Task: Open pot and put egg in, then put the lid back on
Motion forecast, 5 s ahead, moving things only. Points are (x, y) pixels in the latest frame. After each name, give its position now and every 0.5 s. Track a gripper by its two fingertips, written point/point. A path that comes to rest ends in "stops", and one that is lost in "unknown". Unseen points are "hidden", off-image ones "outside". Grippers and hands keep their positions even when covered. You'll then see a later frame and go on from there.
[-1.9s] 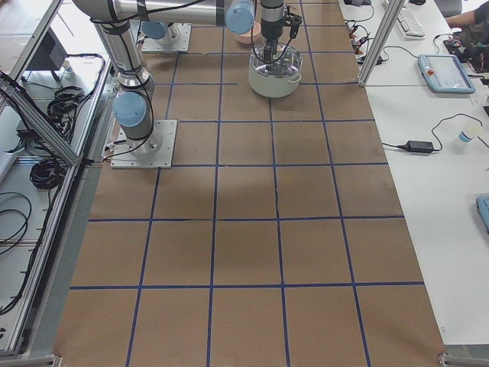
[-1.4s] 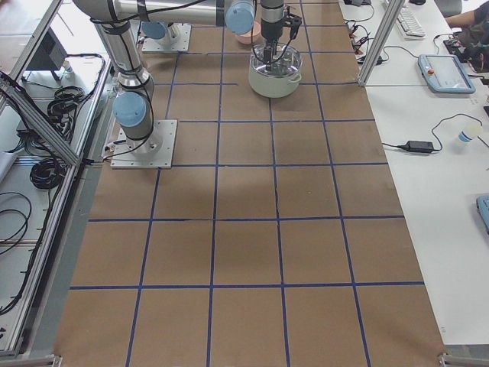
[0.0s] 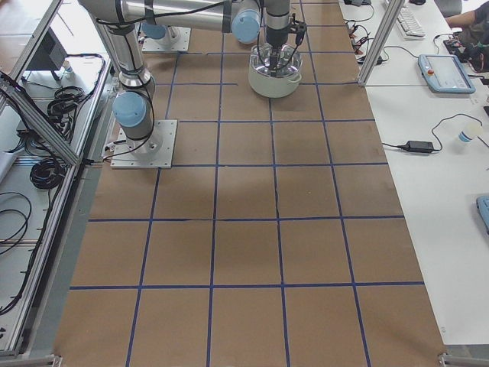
robot's right gripper: (277, 61)/(274, 76) (277, 61)/(274, 76) (277, 63)/(274, 78) (277, 64)/(274, 79) (279, 69)/(276, 84) (281, 69)/(278, 84) (280, 58)/(277, 72) (278, 47)/(274, 62) (277, 41)/(273, 55) stops

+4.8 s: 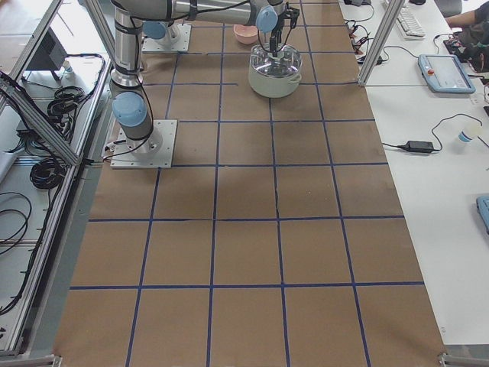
robot's left gripper: outside outside outside outside outside (248, 5)/(250, 14) (242, 19)/(243, 27) (241, 25)/(242, 33) stops
robot's right gripper: (279, 43)/(275, 56) (279, 47)/(276, 60) (280, 54)/(277, 67) (280, 61)/(278, 74) (280, 60)/(278, 73) (281, 53)/(278, 68) (281, 44)/(277, 57) (275, 44)/(272, 57) (275, 44)/(274, 57) stops

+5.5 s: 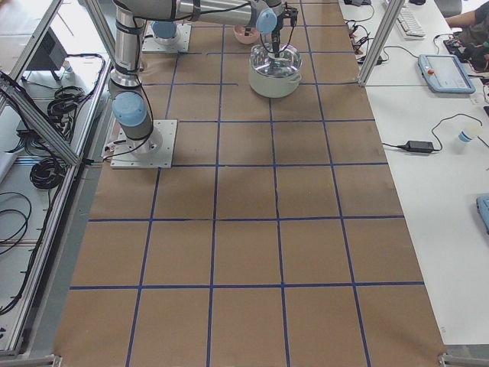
glass pot lid: (276, 60) (280, 65) (283, 69) (287, 73) (284, 77) (281, 79) stops
robot's right gripper: (277, 47)/(277, 57) (278, 49)/(278, 55) (285, 44)/(285, 51) (289, 60)/(289, 68) (288, 64)/(288, 73) (284, 65)/(283, 73) stops

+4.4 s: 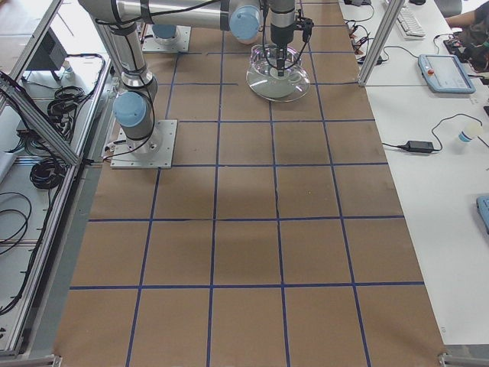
glass pot lid: (278, 80) (278, 81) (278, 81) (279, 82) (279, 83) (277, 83) (276, 84) (274, 84) (274, 73) (274, 63) (274, 57)
robot's left gripper: (250, 34)/(250, 38) (252, 31)/(251, 36) (252, 19)/(251, 24) (261, 17)/(260, 22) (272, 45)/(271, 51) (275, 63)/(273, 68) (275, 65)/(272, 71) (273, 50)/(269, 61) (262, 16)/(258, 27) outside outside
robot's right gripper: (282, 67)/(281, 76) (282, 67)/(281, 76) (282, 68)/(282, 76) (283, 69)/(282, 78) (283, 70)/(282, 78) (282, 70)/(281, 78) (280, 72)/(279, 80) (279, 72)/(278, 80) (276, 64)/(274, 72) (278, 52)/(275, 59) (278, 44)/(275, 51)

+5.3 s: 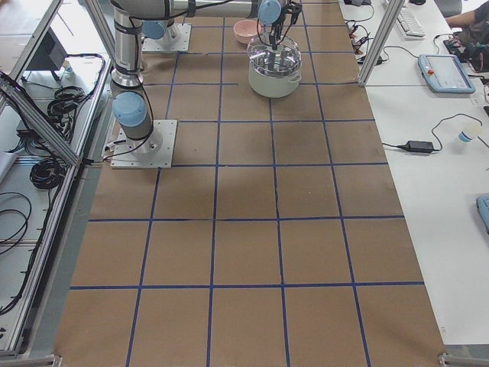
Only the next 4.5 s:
robot's right gripper: (277, 40)/(274, 47) (276, 41)/(273, 48) (275, 43)/(273, 50) (274, 44)/(272, 51) (274, 45)/(272, 52) (275, 44)/(272, 52) (276, 42)/(273, 53) (281, 41)/(278, 52) (292, 45)/(288, 60) (286, 56)/(281, 72)

